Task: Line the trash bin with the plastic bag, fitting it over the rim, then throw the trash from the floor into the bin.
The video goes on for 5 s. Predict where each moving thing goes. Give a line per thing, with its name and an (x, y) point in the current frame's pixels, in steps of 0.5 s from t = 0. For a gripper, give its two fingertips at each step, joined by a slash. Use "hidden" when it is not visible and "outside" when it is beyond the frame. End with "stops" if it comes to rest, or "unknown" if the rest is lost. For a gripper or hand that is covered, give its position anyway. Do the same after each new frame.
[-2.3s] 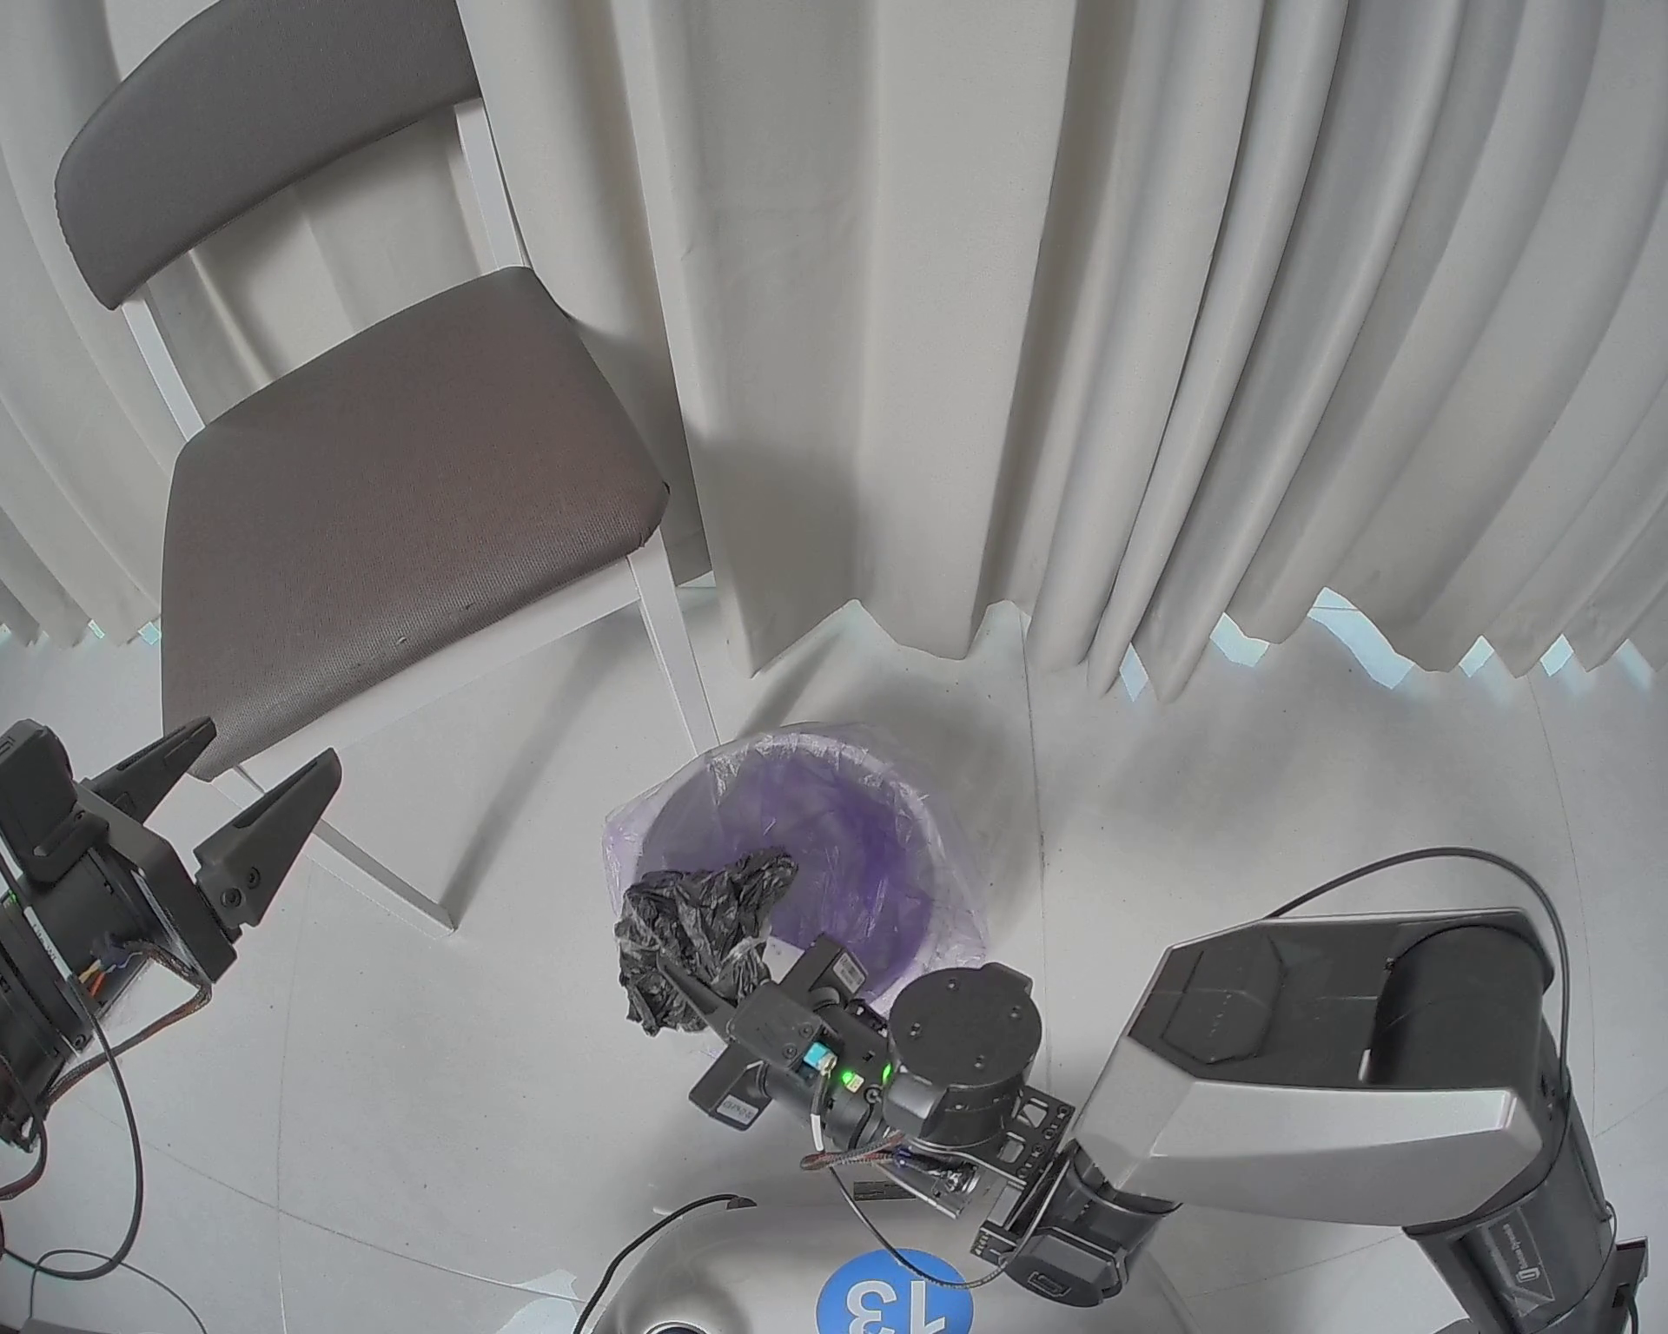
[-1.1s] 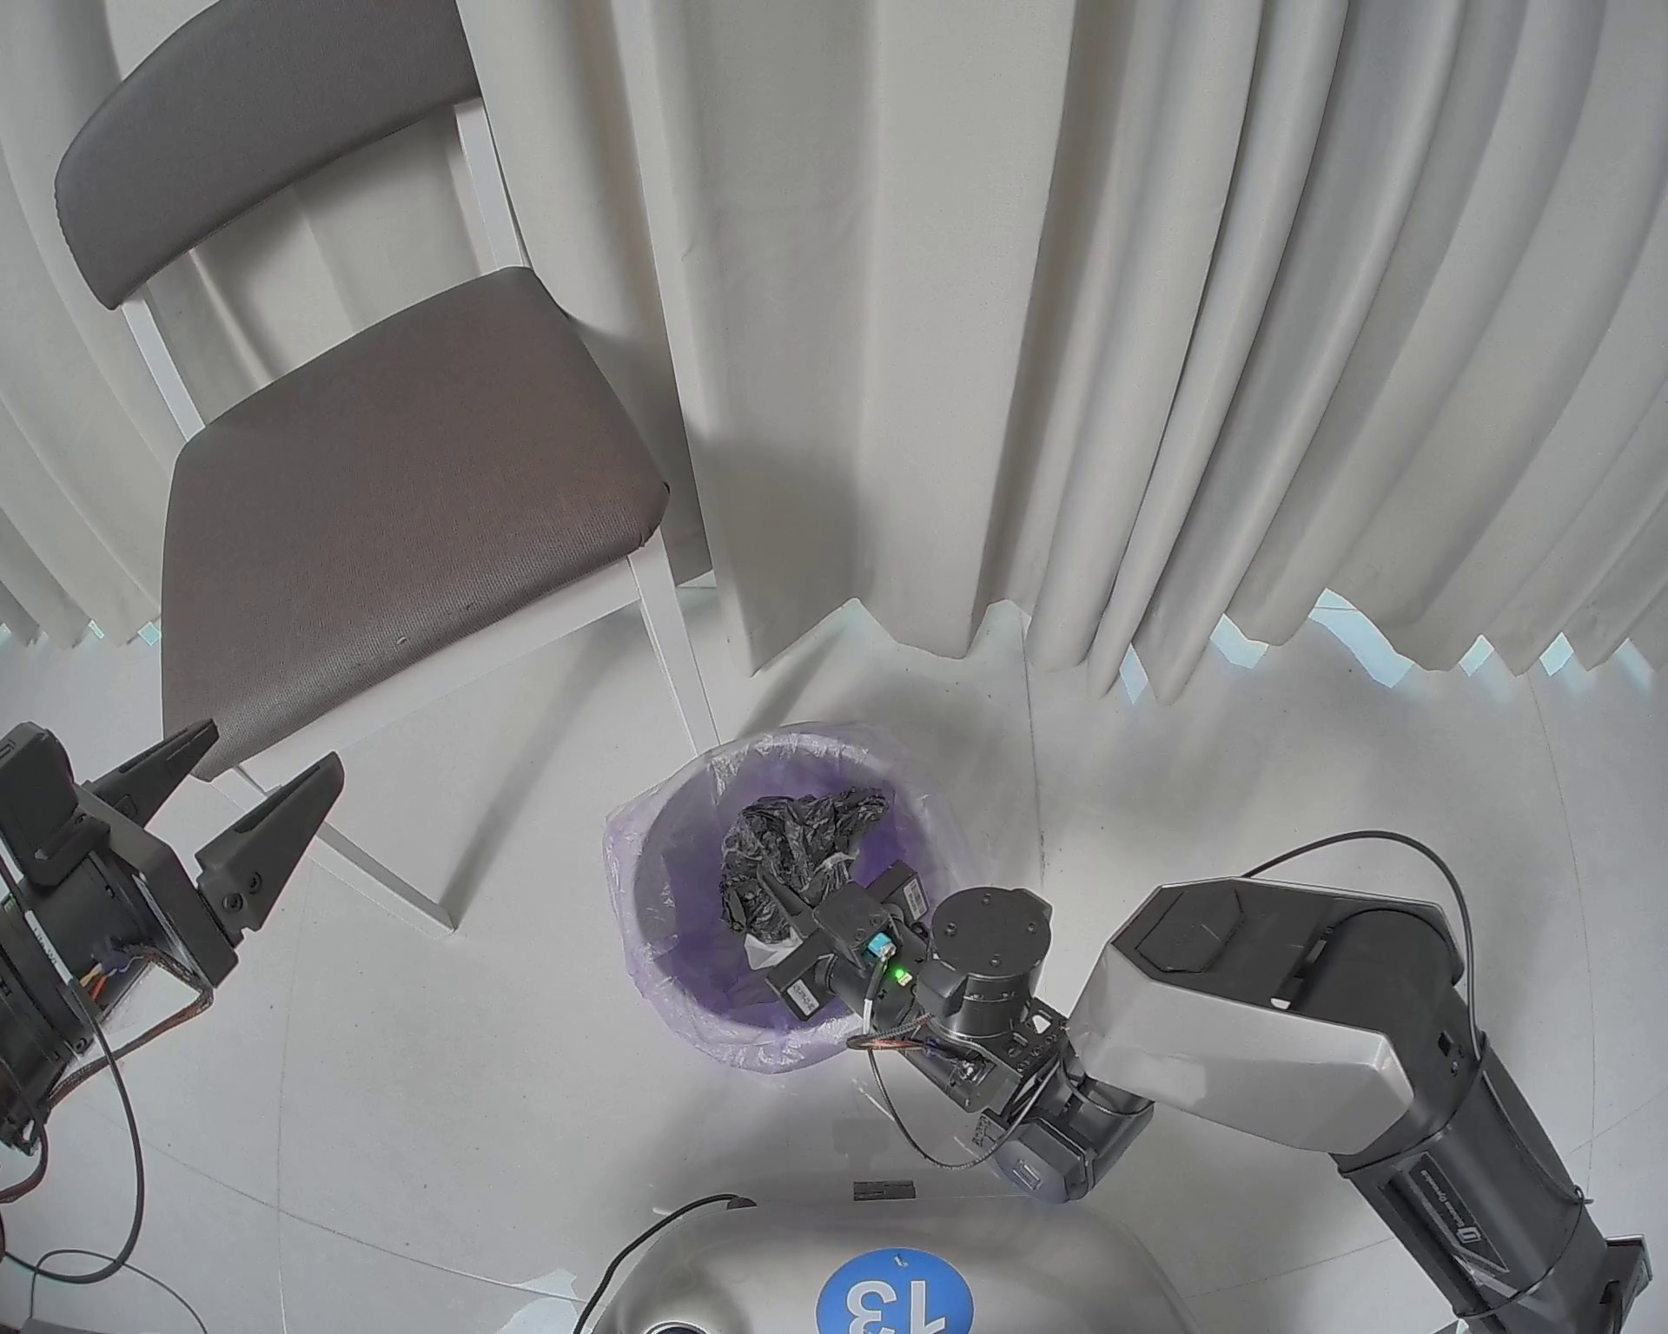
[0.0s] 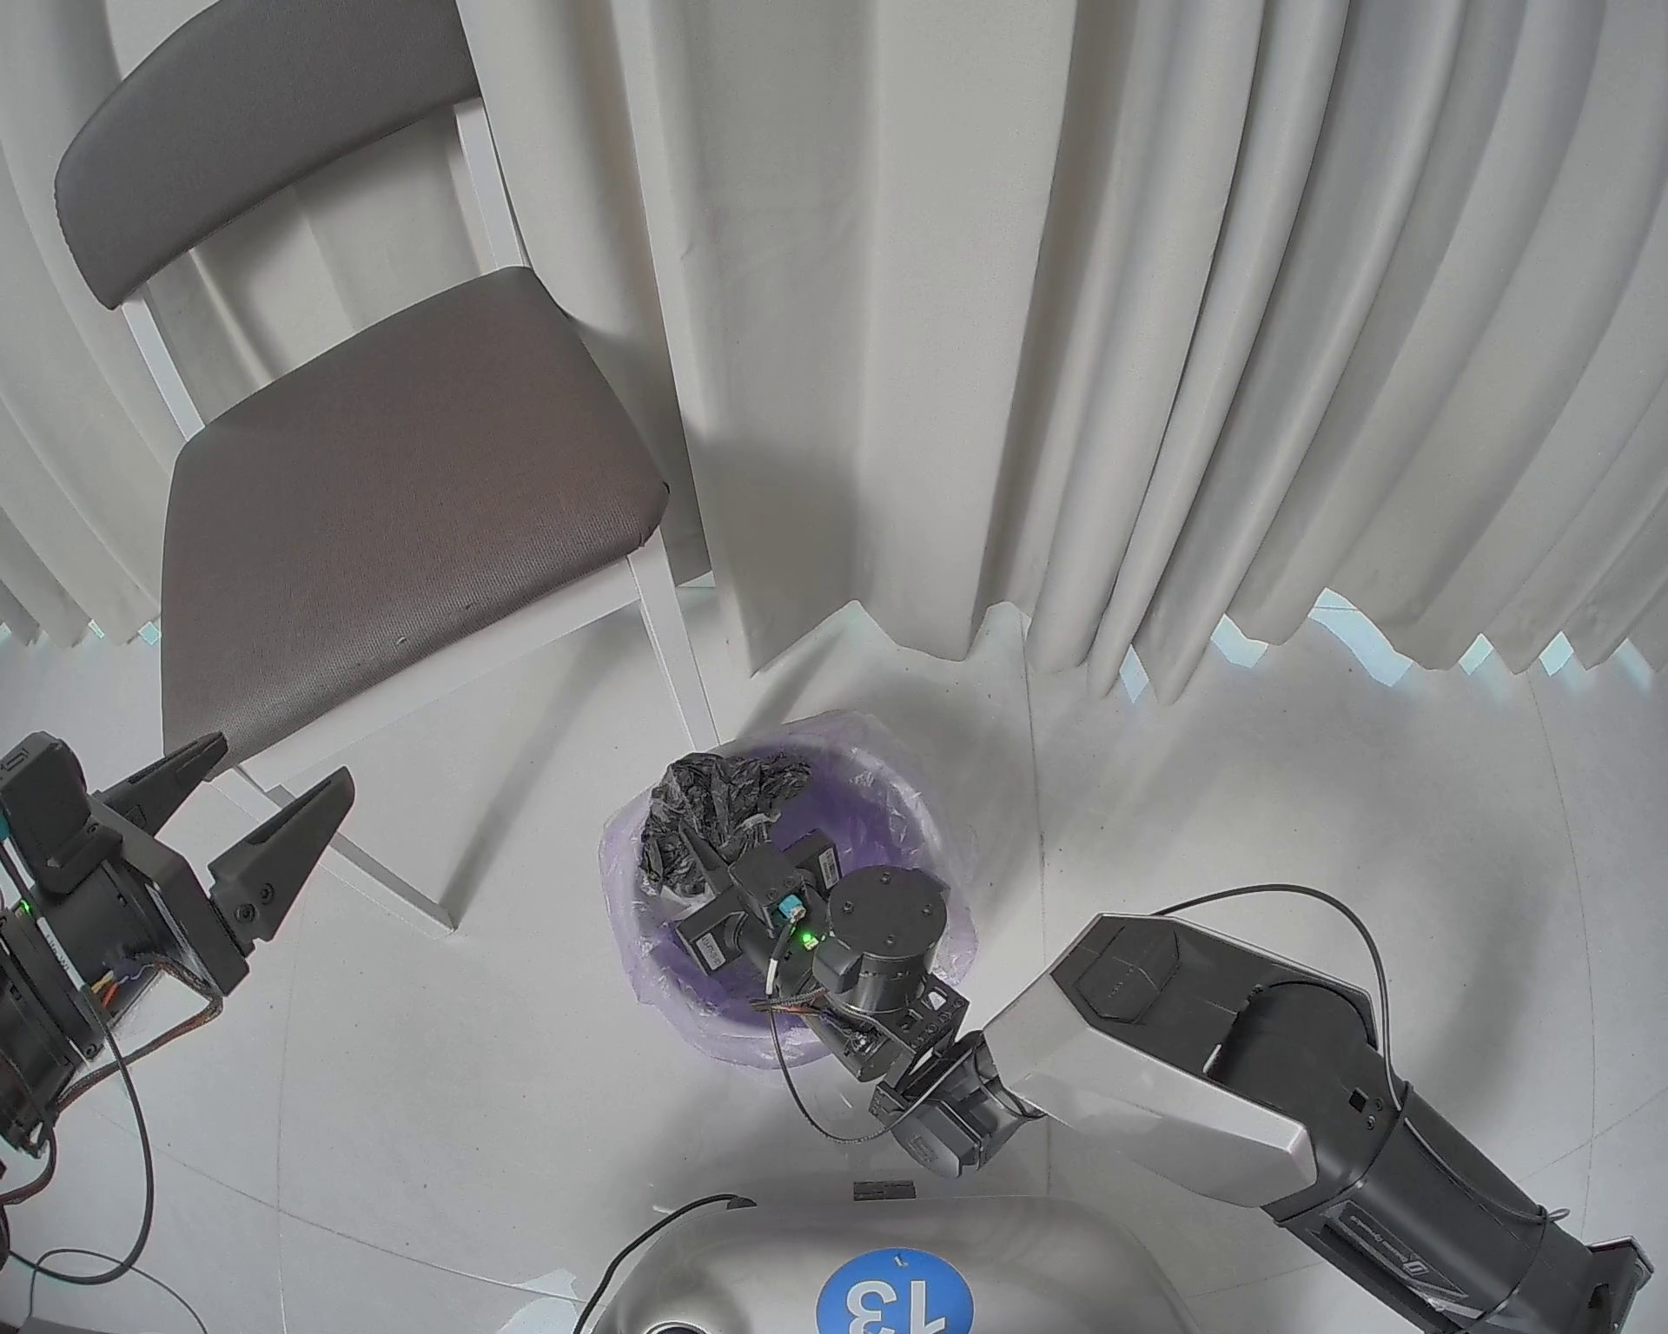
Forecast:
crumpled black plastic trash: (717, 821) (752, 822) (787, 823) (799, 825) (778, 828) (756, 831) (743, 891) stops
robot's left gripper: (229, 752)/(351, 798) (231, 755)/(354, 801) (233, 763)/(356, 812) (233, 764)/(357, 813) (237, 765)/(361, 817) (237, 764)/(360, 815) (237, 765)/(360, 816) (244, 774)/(368, 826) (252, 782)/(377, 834) (259, 788)/(385, 840) (266, 796)/(392, 847)
robot's right gripper: (681, 821)/(689, 816) (708, 824)/(716, 819) (771, 828)/(779, 823) (770, 830)/(779, 825) (764, 815)/(772, 811) (704, 849)/(813, 789) (701, 839)/(830, 769) (828, 834)/(949, 765) (856, 727)/(982, 736) (844, 674)/(959, 702) (822, 706)/(927, 741)

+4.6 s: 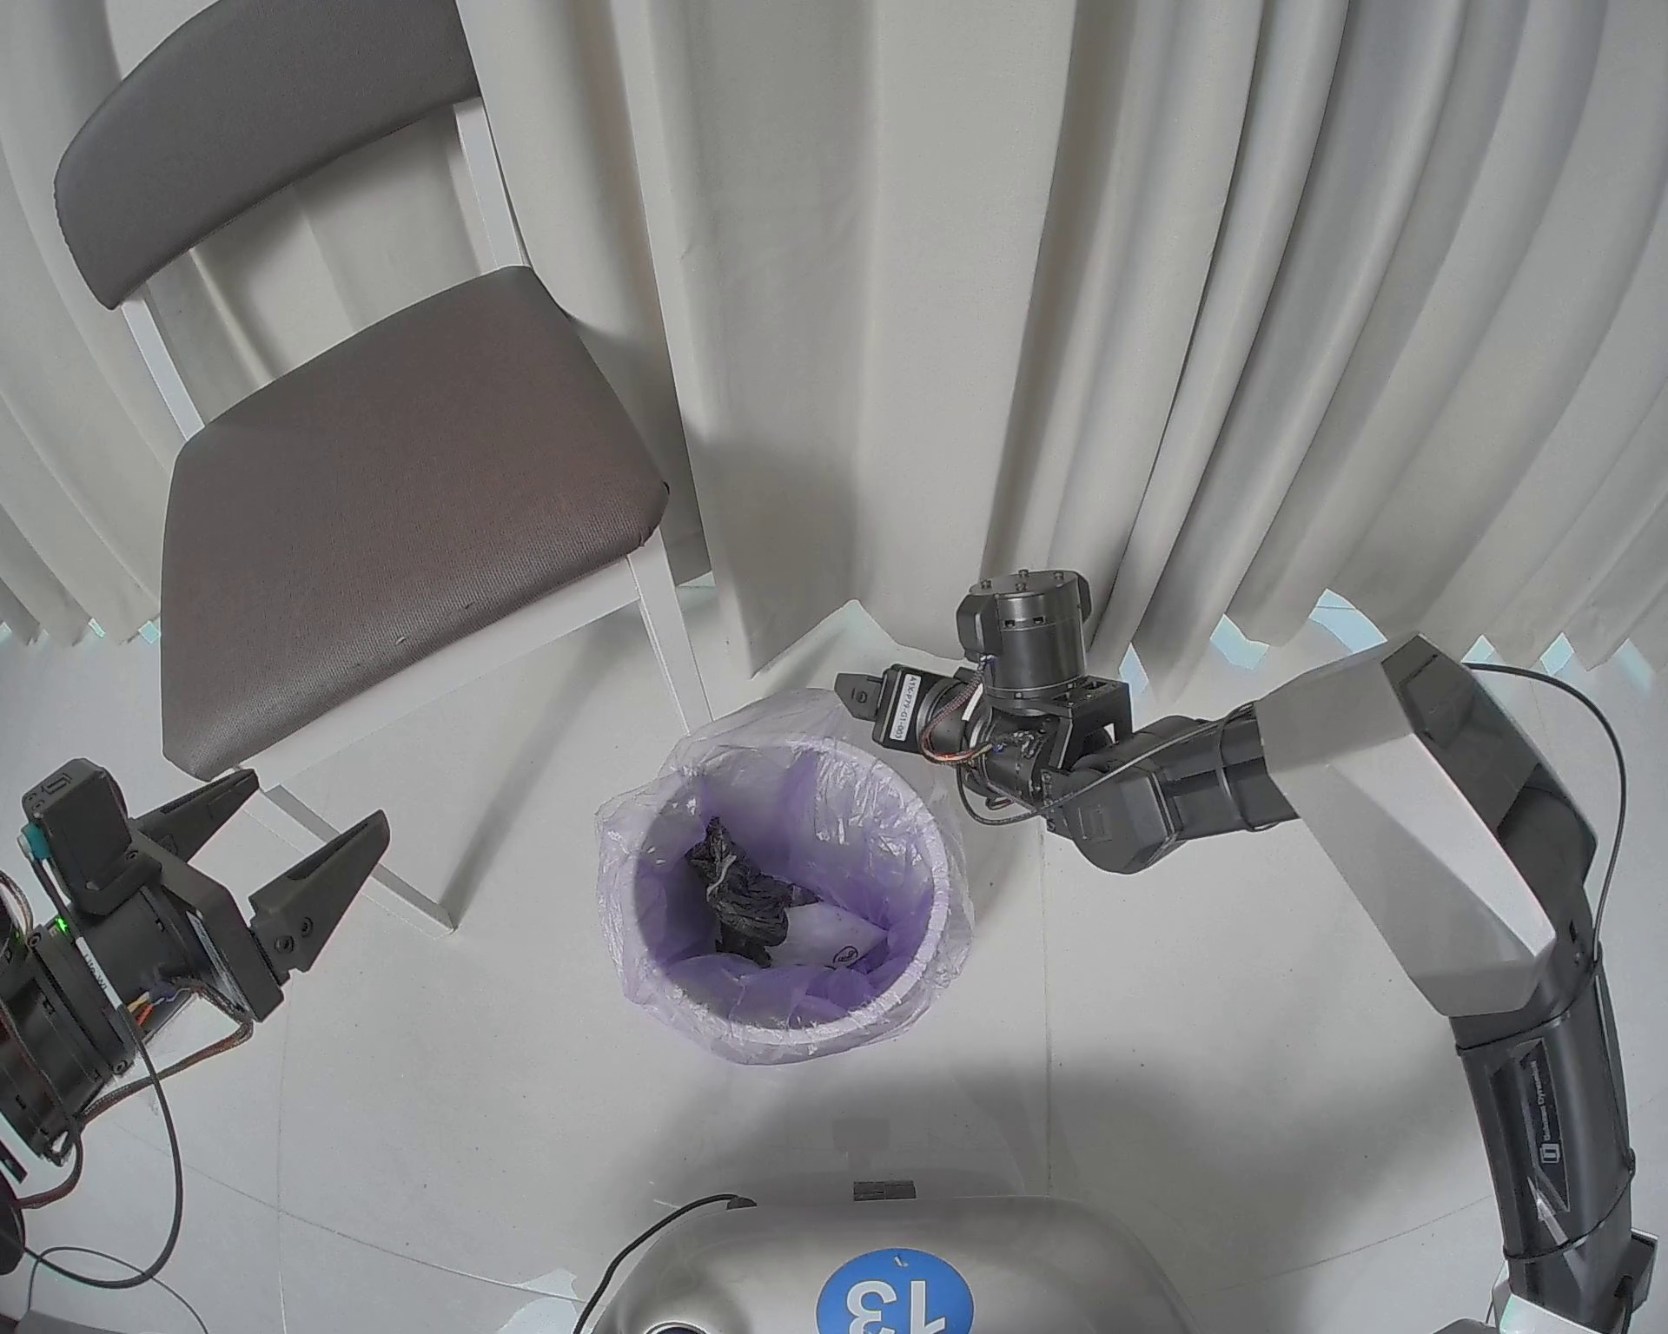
translucent purple plastic bag: (784, 881) (784, 881) (783, 877) (781, 881) (773, 896) (765, 909) (759, 914) stops
robot's left gripper: (261, 790)/(387, 841) (268, 798)/(394, 848) (270, 795)/(397, 845) (275, 800)/(401, 850) (286, 815)/(414, 867) (292, 821)/(419, 872) (295, 823)/(422, 874) (297, 815)/(425, 865) (300, 824)/(428, 875) (300, 837)/(428, 894) (370, 936)/(482, 934)
robot's right gripper: (840, 675)/(952, 706) (817, 706)/(922, 742) (856, 721)/(873, 727) (867, 721)/(871, 722) (891, 749)/(895, 750) (903, 769)/(907, 771) (907, 788)/(911, 789) (909, 804)/(913, 805) (878, 782)/(971, 801) (924, 798)/(1026, 803) (1026, 754)/(1143, 756)

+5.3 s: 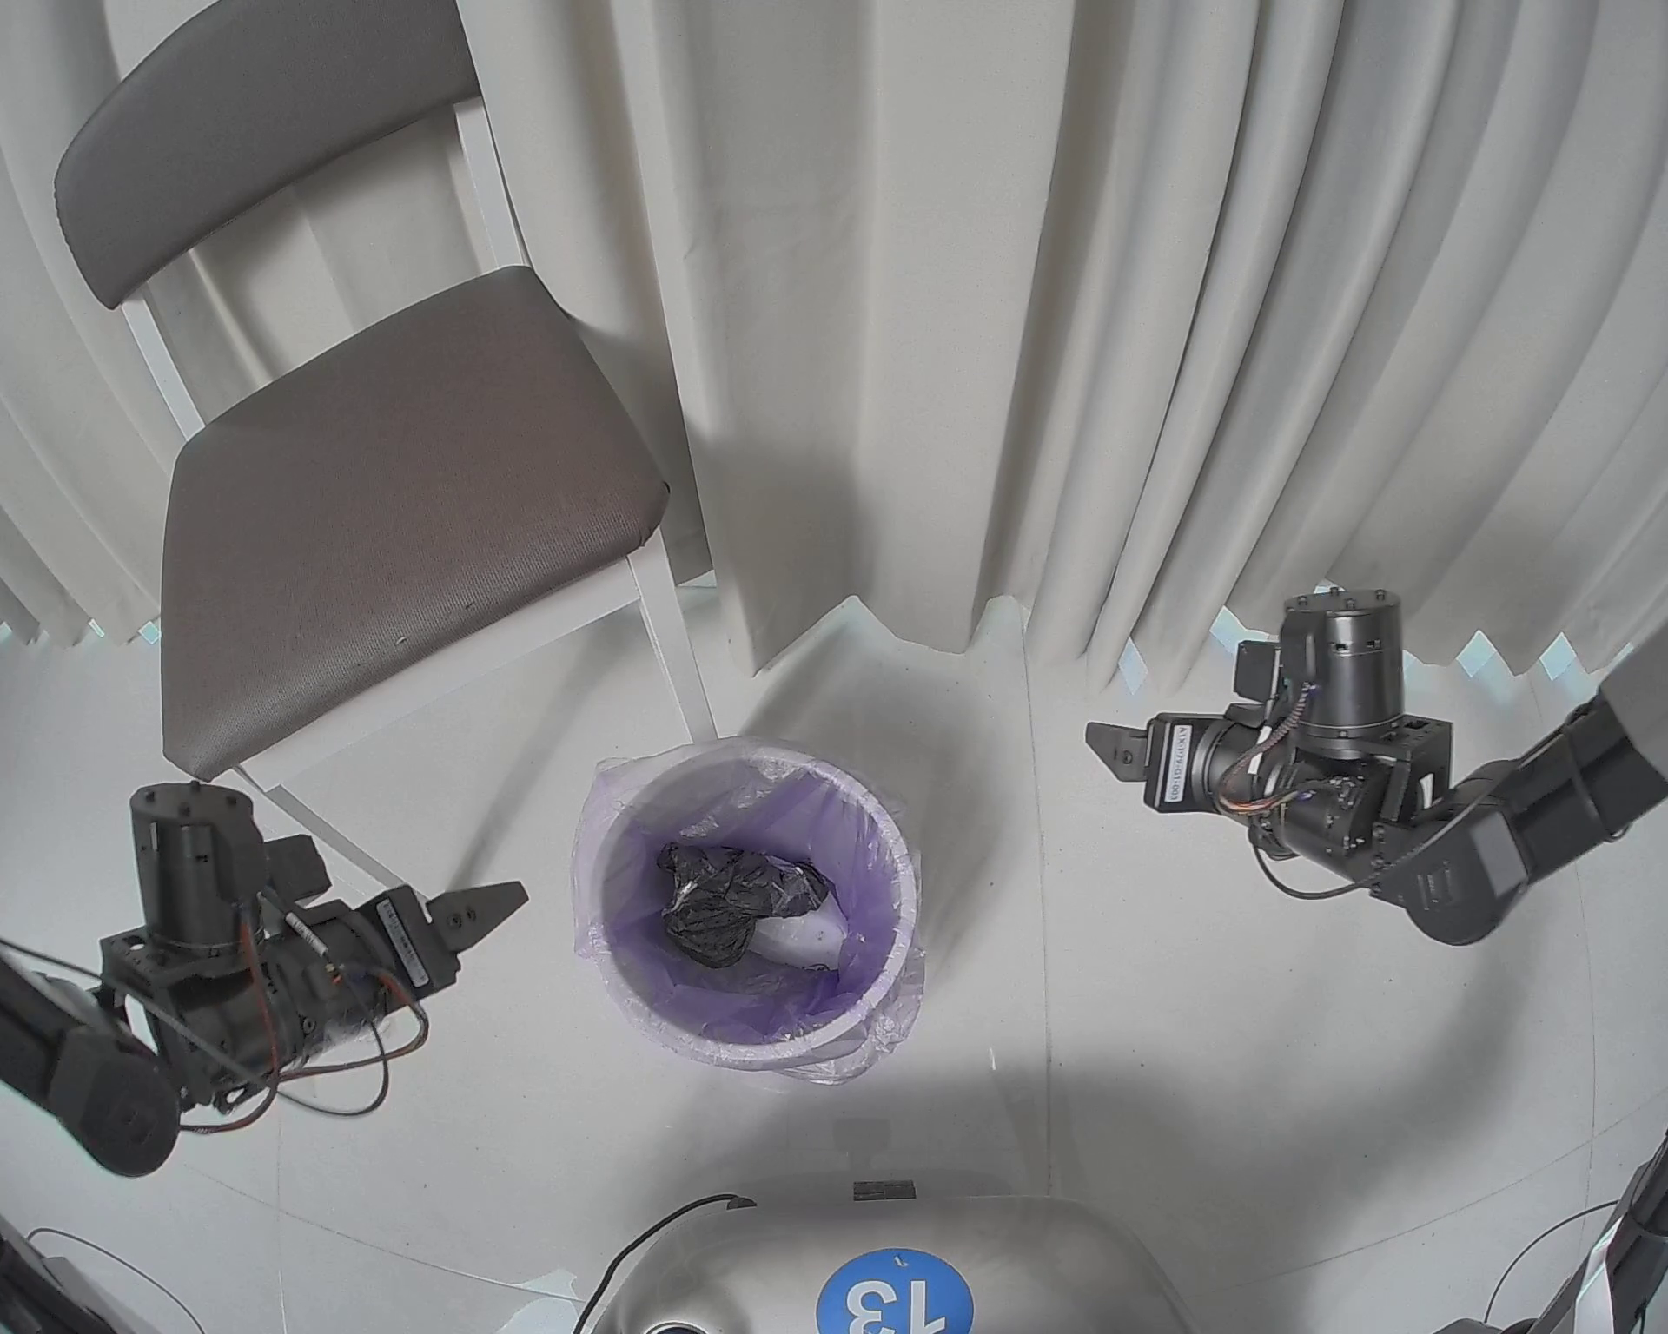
translucent purple plastic bag: (748, 909) (748, 909) (748, 909) (749, 910) (754, 913) (755, 919) (762, 923) (769, 926) (777, 930) (771, 930) (788, 932)
round white trash bin: (753, 907) (753, 907) (753, 907) (754, 907) (756, 909) (756, 907) (765, 911) (776, 917) (787, 922) (787, 922) (802, 924)
robot's left gripper: (432, 944)/(529, 889) (506, 860)/(587, 784) (551, 850)/(630, 779) (586, 837)/(668, 773) (614, 809)/(618, 806) (606, 832)/(609, 829) (607, 849)/(610, 846) (623, 863)/(627, 860) (530, 889)/(605, 830) (514, 900)/(592, 842) (565, 934)/(657, 901)
robot's right gripper: (1110, 725)/(1233, 730) (1203, 703)/(1323, 713) (1242, 752)/(1358, 757) (1266, 792)/(1379, 793) (1268, 819)/(1380, 812) (1254, 833)/(1367, 821) (1233, 852)/(1347, 838) (1213, 876)/(1328, 857) (1217, 878)/(1332, 860) (1229, 894)/(1344, 870) (1229, 892)/(1344, 867)

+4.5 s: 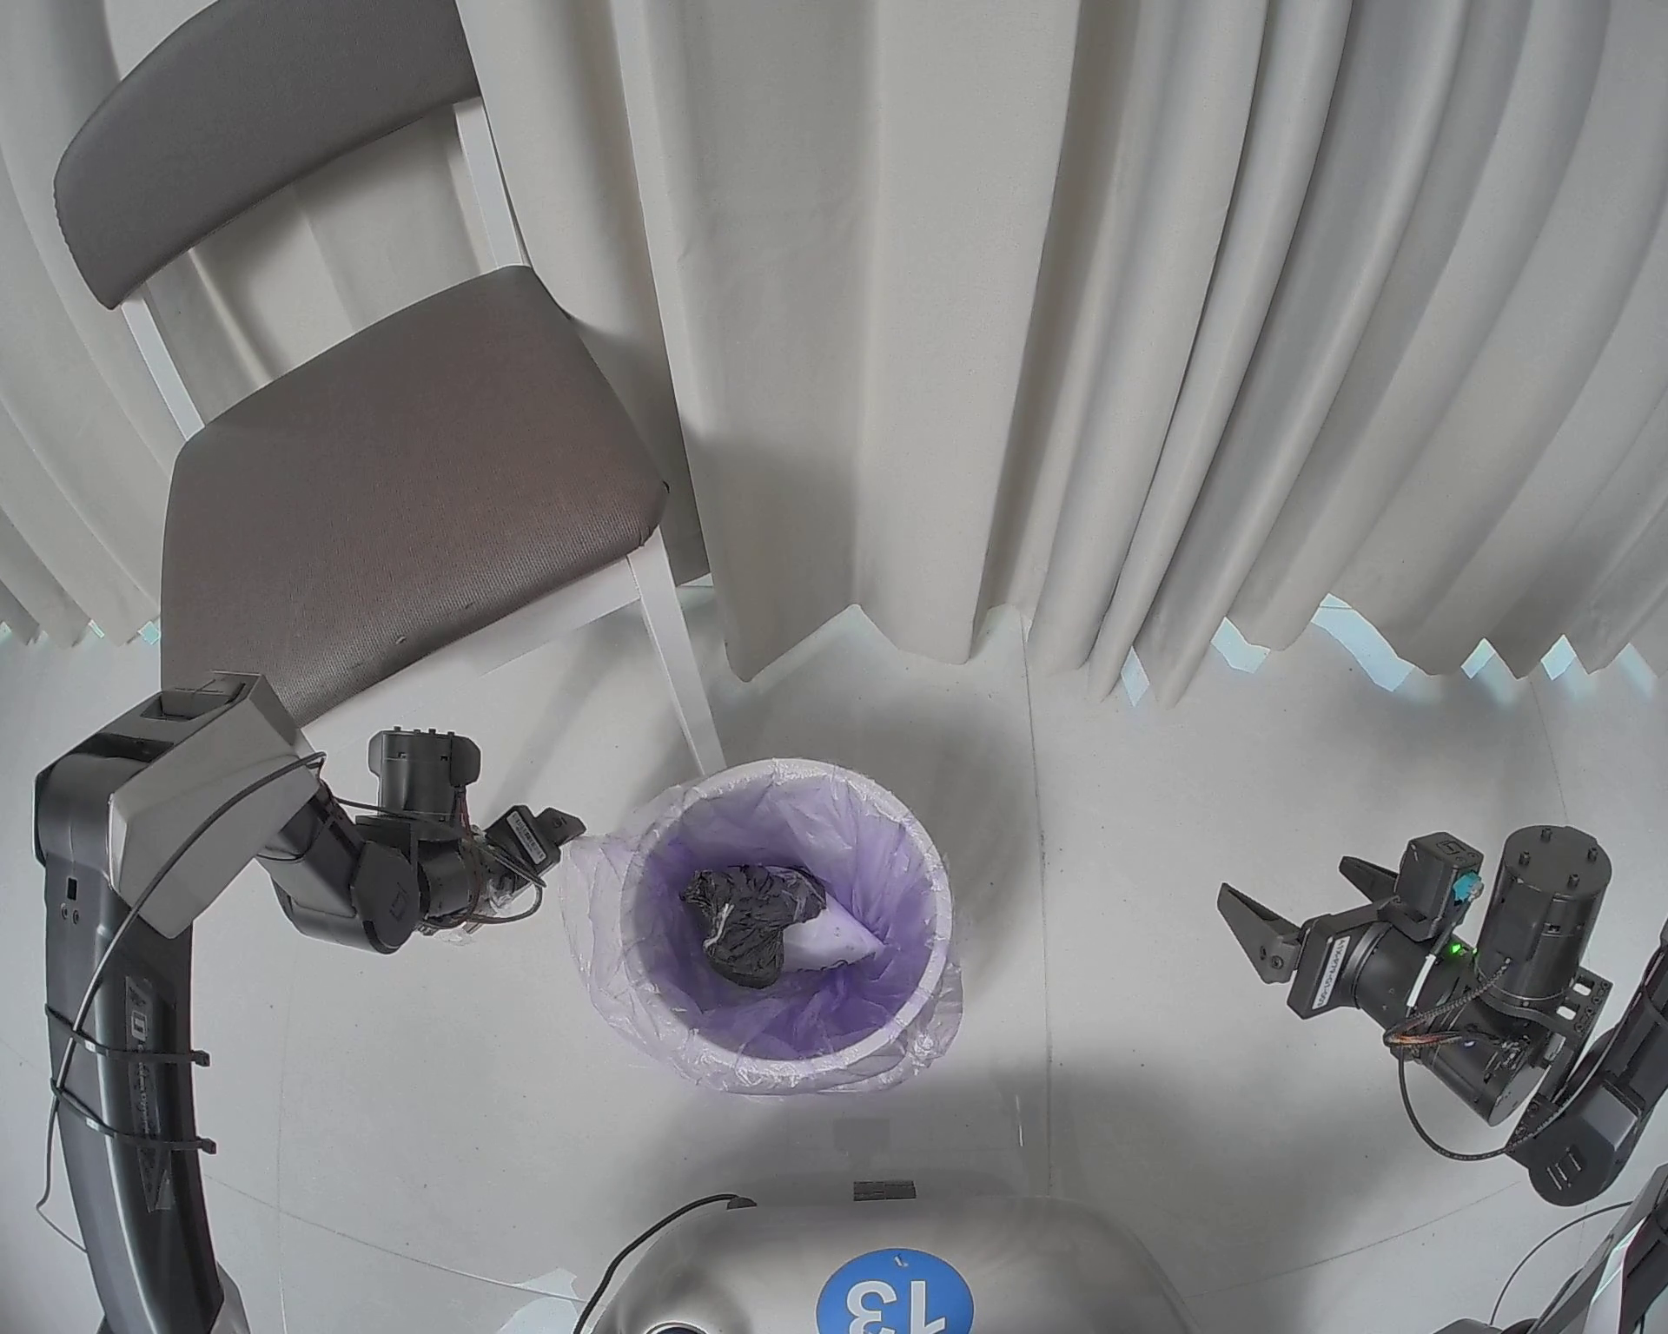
robot's left gripper: (514, 900)/(592, 842) (565, 934)/(657, 901) (549, 918)/(645, 891) (472, 903)/(576, 884) (463, 904)/(581, 909) (418, 764)/(540, 778) (164, 506)/(270, 467) outside/(57, 385) outside outside outside
robot's right gripper: (1229, 894)/(1344, 870) (1229, 892)/(1344, 867) (1207, 888)/(1321, 863) (1216, 914)/(1330, 885) (1241, 938)/(1356, 910) (1282, 784)/(1394, 781) (1340, 571)/(1452, 589) (1529, 446)/(1622, 486) outside outside outside

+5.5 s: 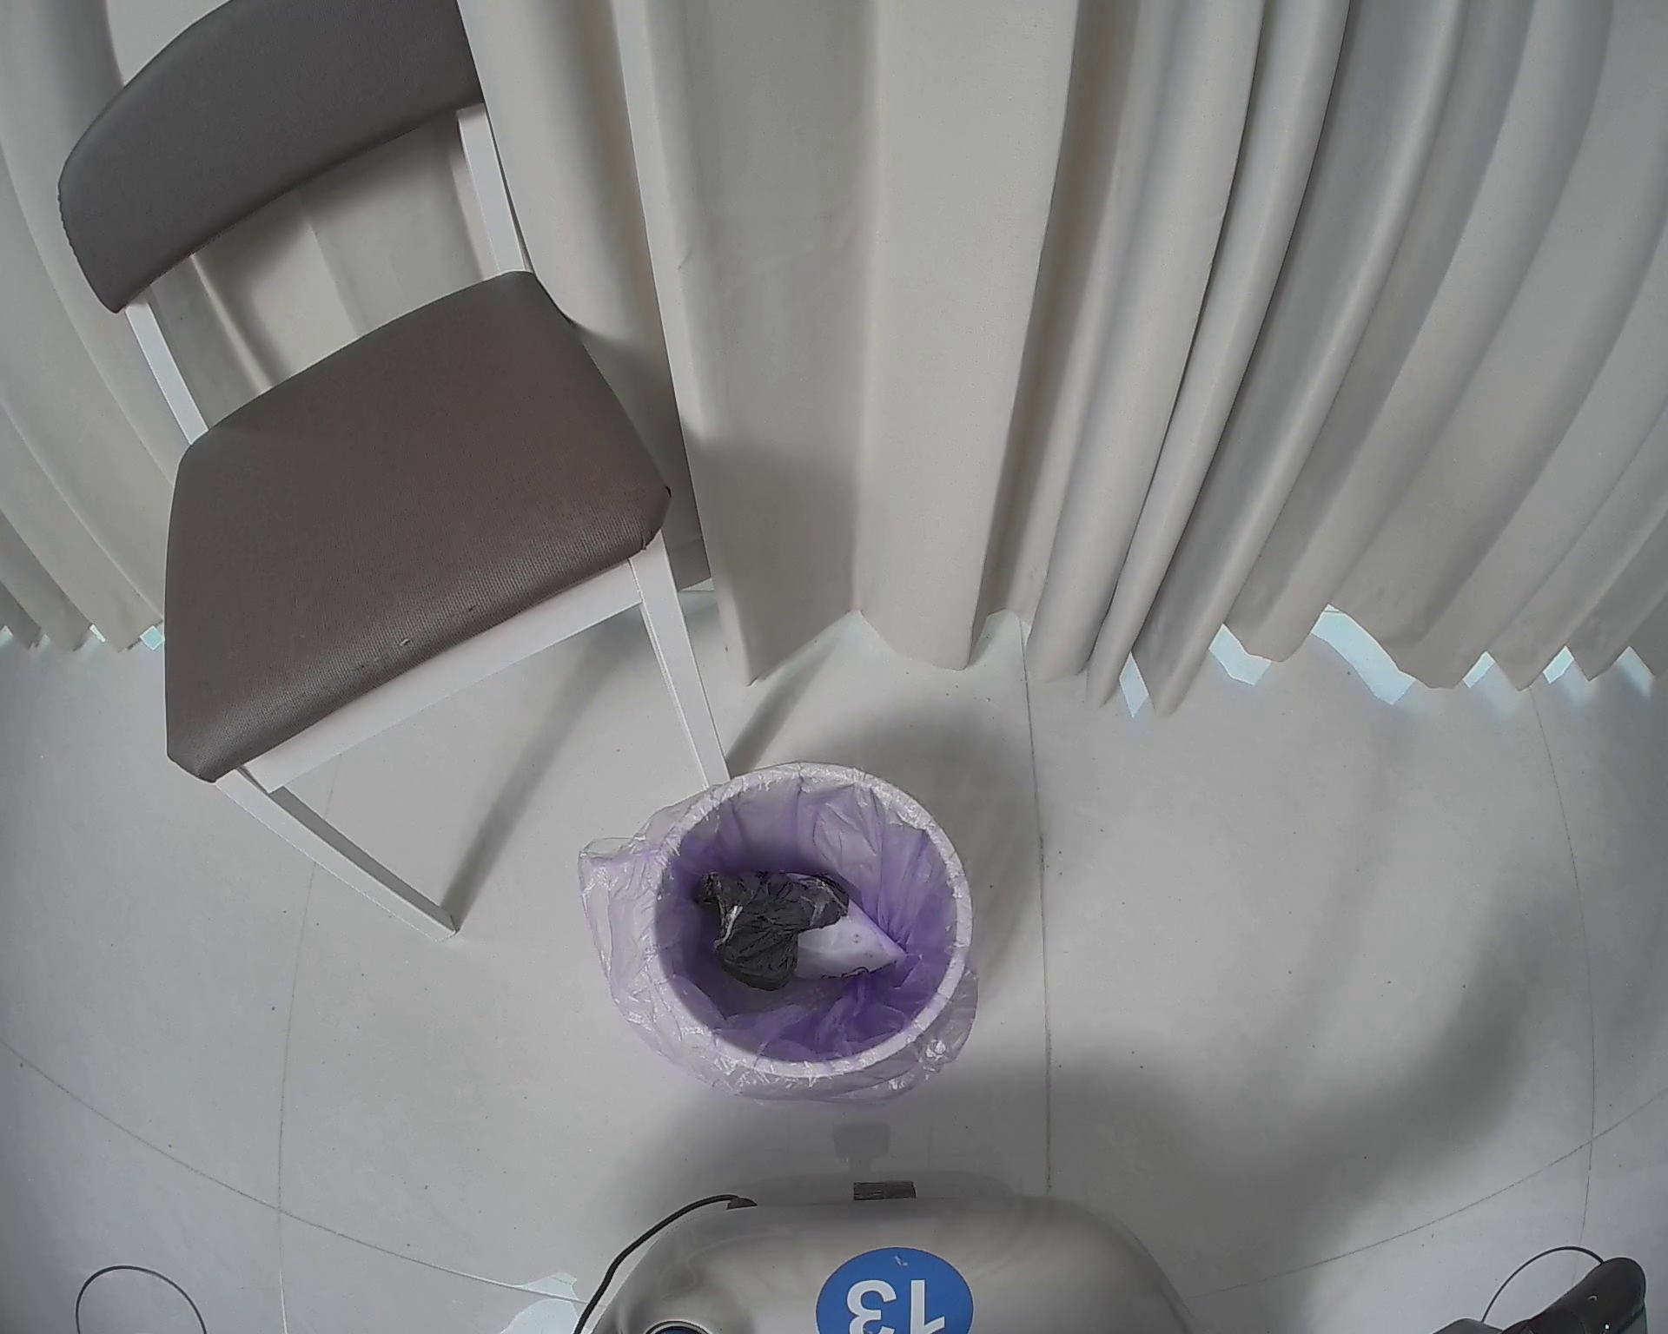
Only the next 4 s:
robot's left gripper: outside outside outside outside/(74, 1091) (107, 1126)/(233, 1202) stops
robot's right gripper: outside outside outside outside outside outside (1590, 1106)/outside (1564, 1128)/(1653, 1061) (1575, 1115)/(1662, 1056)

